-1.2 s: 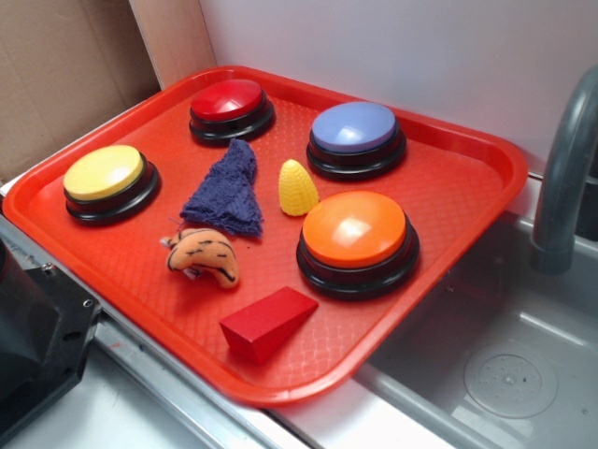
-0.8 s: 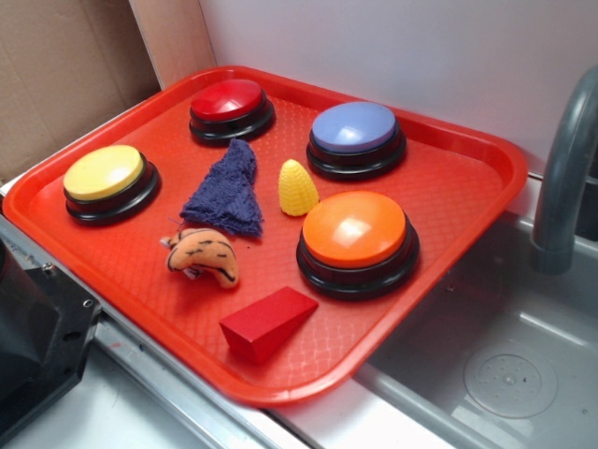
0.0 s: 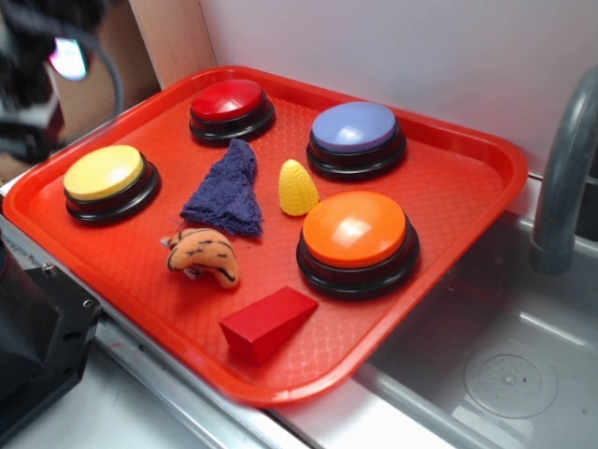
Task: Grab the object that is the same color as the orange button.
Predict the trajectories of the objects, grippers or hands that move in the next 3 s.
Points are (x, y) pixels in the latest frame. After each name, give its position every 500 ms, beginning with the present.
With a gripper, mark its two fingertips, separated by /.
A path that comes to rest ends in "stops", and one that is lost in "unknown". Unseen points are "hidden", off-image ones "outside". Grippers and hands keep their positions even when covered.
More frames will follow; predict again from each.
orange striped plush toy: (202, 256) (202, 256) (202, 256) (192, 256) (152, 261) (120, 156) (101, 94)
robot's right gripper: (88, 84)/(59, 149) (167, 190)/(125, 243) (210, 232)/(165, 279) (210, 261)/(174, 311) (172, 276)/(147, 322) (116, 206)/(121, 251) (130, 52)/(173, 66)

